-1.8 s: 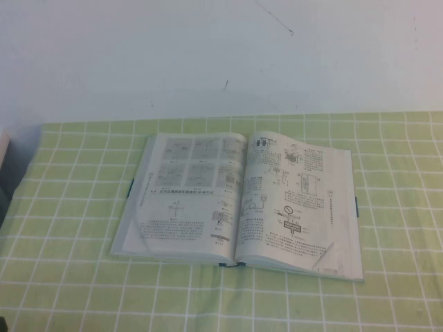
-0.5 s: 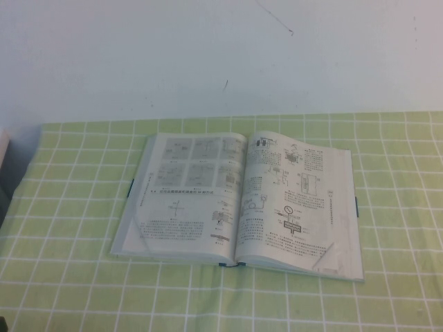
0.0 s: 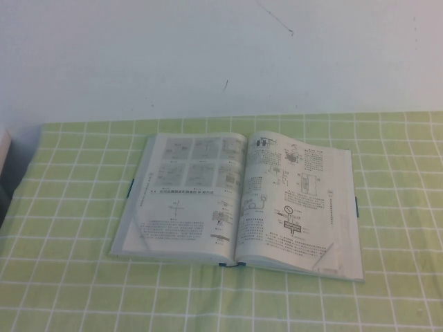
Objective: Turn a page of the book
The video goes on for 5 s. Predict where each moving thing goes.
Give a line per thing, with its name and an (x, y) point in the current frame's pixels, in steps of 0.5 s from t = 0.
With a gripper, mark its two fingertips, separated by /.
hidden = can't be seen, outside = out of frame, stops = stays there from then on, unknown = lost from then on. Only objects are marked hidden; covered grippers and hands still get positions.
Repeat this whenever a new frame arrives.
robot's left gripper: outside outside outside (80, 157)/(80, 157) (144, 154)/(144, 154) (146, 183)/(146, 183) (161, 204)/(161, 204) (169, 212)/(169, 212) stops
robot's right gripper: outside outside outside outside outside (367, 203)/(369, 202) (331, 239)/(343, 239) (325, 257)/(337, 258) (316, 244)/(328, 247) (311, 248)/(322, 251) (326, 256)/(339, 259)

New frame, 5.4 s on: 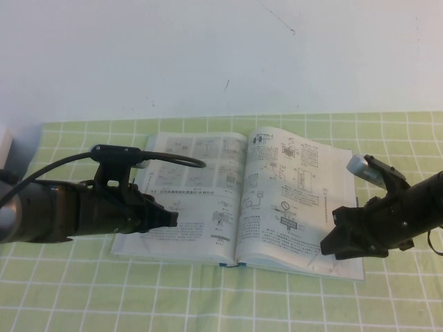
printed book page: (289, 198) (284, 193) (272, 181) (284, 194) (292, 202) (282, 193) (285, 196) (292, 202) (285, 196) (274, 187) (277, 179)
robot's left gripper: (166, 211)/(166, 211) (166, 211)/(166, 211) (173, 211)/(173, 211) (174, 212)/(174, 212) stops
robot's right gripper: (318, 259)/(330, 263) (311, 247)/(323, 253) (300, 229)/(311, 236) (285, 208)/(292, 215) (314, 237)/(318, 238) (310, 261)/(328, 267) (284, 228)/(297, 237) (320, 253)/(332, 258) (311, 256)/(322, 263) (294, 244)/(303, 252) (282, 219)/(288, 228)

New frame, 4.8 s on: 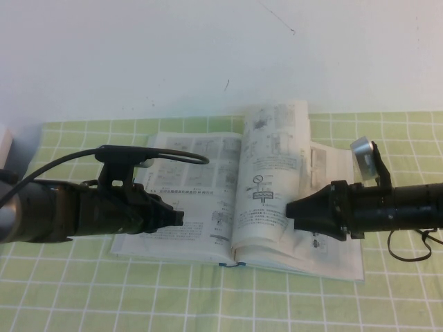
printed book page: (268, 174) (290, 188) (290, 194) (290, 187) (290, 184) (288, 182) (273, 178) (220, 187) (188, 193) stops
robot's left gripper: (176, 212)/(176, 212) (185, 213)/(186, 213) (250, 219)/(250, 219) (310, 265)/(310, 265) (301, 274)/(301, 274) (296, 273)/(296, 273) (281, 235)/(281, 235) (233, 213)/(233, 213) (235, 163)/(236, 163) (213, 148)/(213, 148) (227, 158)/(227, 158)
robot's right gripper: (283, 221)/(289, 230) (282, 219)/(288, 228) (280, 214)/(285, 224) (280, 212)/(284, 221) (280, 212)/(284, 221) (273, 215)/(278, 225) (264, 208)/(268, 218) (269, 171)/(272, 179) (291, 116)/(291, 116) (402, 104)/(403, 104) outside

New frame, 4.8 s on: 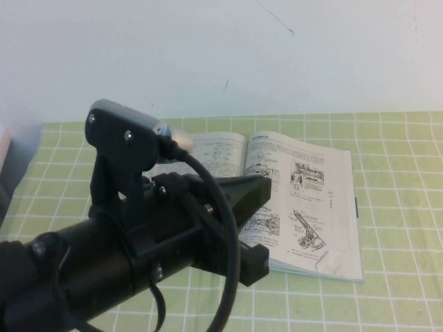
robot's left gripper: (259, 182)/(259, 182) (209, 144)/(210, 144) (199, 137)/(200, 137) (196, 136)/(196, 136) (167, 132)/(167, 132) outside outside outside outside outside outside

